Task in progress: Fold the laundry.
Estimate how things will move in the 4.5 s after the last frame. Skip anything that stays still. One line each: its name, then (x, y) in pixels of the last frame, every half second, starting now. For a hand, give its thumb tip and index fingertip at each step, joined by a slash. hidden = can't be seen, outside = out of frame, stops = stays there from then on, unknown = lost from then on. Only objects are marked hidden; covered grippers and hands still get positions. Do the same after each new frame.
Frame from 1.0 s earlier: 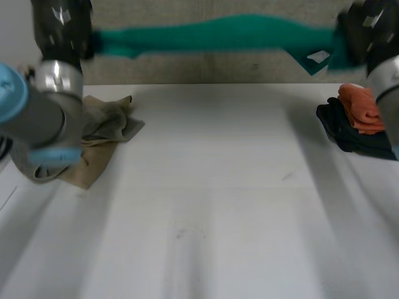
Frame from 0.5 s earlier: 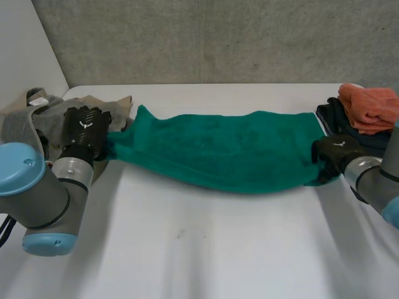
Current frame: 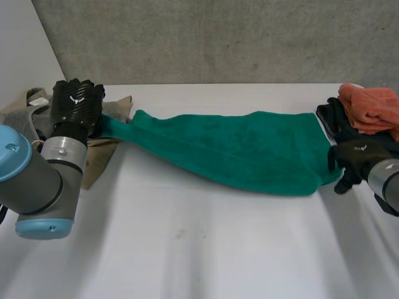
green towel: (229, 149) (224, 146) (221, 146) (219, 143) (216, 143) (216, 155) (217, 167) (215, 166) (211, 146) (208, 130)
left robot hand: (102, 129)/(100, 117) (103, 130)/(101, 118) (103, 130)/(101, 118) (97, 129)/(96, 117) (87, 132)/(87, 119) (80, 142)/(80, 128) (72, 152)/(72, 137) (76, 156)/(76, 140) (97, 151)/(98, 136) (115, 147)/(116, 132)
right robot hand: (339, 190)/(331, 169) (329, 192)/(314, 167) (305, 175)/(295, 150) (305, 156)/(302, 141) (326, 138)/(326, 127) (343, 144)/(340, 132) (361, 151)/(354, 137) (362, 152)/(353, 137) (337, 145)/(329, 130) (318, 139)/(309, 125)

